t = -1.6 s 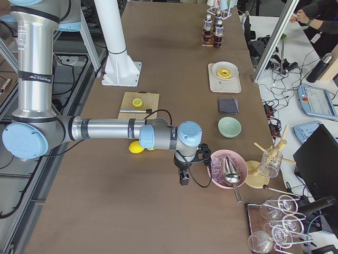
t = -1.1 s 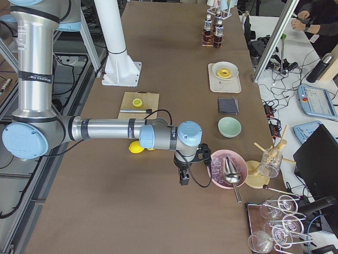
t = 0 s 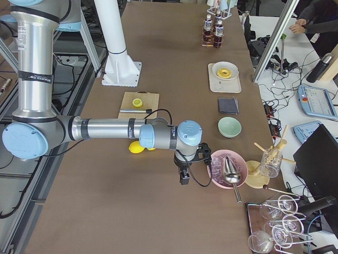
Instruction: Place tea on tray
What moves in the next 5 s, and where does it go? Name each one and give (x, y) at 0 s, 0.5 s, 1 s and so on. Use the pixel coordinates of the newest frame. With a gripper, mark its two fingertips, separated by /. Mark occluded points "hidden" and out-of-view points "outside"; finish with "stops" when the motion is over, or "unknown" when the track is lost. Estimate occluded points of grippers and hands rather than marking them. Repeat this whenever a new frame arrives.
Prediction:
dark tea bottle with white cap: (208, 29) (208, 29) (208, 29) (208, 29) (208, 29) (208, 29) (208, 29) (208, 29) (208, 29) (208, 29) (208, 21)
robot's left gripper: outside outside outside (202, 2)/(199, 6) (207, 10)/(205, 14) (208, 13)/(207, 18) (208, 15)/(208, 19) (209, 16)/(208, 19) (209, 17)/(208, 19) (209, 16)/(209, 18) (209, 7)/(209, 9)

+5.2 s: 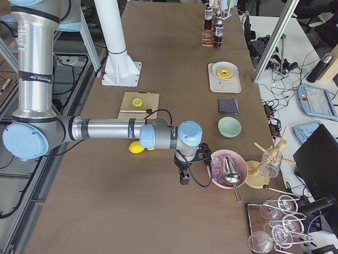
dark tea bottle with white cap: (208, 18) (205, 17) (203, 17) (197, 29) (189, 49) (184, 61) (182, 65) stops
robot's left gripper: (209, 3)/(209, 5) outside outside/(204, 1) (200, 20)/(198, 21) (191, 40)/(188, 42) (186, 51)/(183, 53) (185, 53)/(182, 55) (186, 51)/(181, 55) (187, 41)/(180, 47) (195, 19)/(191, 22) (197, 1)/(194, 5)
robot's right gripper: (179, 163)/(182, 181) (178, 163)/(182, 181) (178, 163)/(182, 181) (178, 163)/(182, 181) (178, 163)/(182, 182) (178, 163)/(182, 181) (178, 163)/(182, 181) (178, 163)/(182, 181) (178, 163)/(182, 181) (179, 159)/(182, 177) (185, 137)/(191, 154)

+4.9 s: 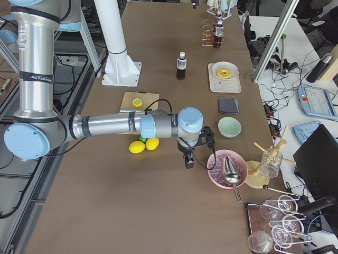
dark tea bottle with white cap: (181, 67) (181, 67) (181, 67) (181, 67) (181, 67) (181, 67) (181, 67) (181, 67) (181, 67) (185, 62) (196, 60)
robot's left gripper: (198, 4)/(195, 7) outside outside stops
robot's right gripper: (184, 143)/(189, 161) (191, 111)/(197, 126) (198, 71)/(201, 84) (190, 49)/(190, 59) (188, 47)/(188, 56) (186, 52)/(185, 59) (185, 53)/(184, 59) (183, 53)/(182, 59) (182, 53)/(182, 58) (183, 51)/(183, 54) (196, 44)/(196, 47)

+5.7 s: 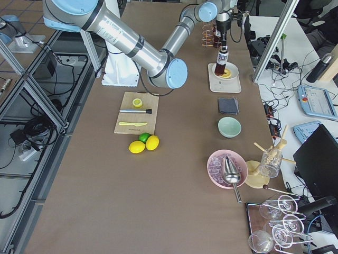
dark tea bottle with white cap: (221, 61) (224, 68) (226, 75) stops
robot's right gripper: (228, 50)/(228, 53) (232, 60)/(233, 63) (231, 63)/(231, 66) (230, 64)/(229, 67) (229, 62)/(229, 66) (231, 53)/(230, 62) (219, 66)/(221, 76) (204, 97)/(208, 108) (188, 135)/(193, 150) (172, 171)/(174, 190) (168, 178)/(170, 197)

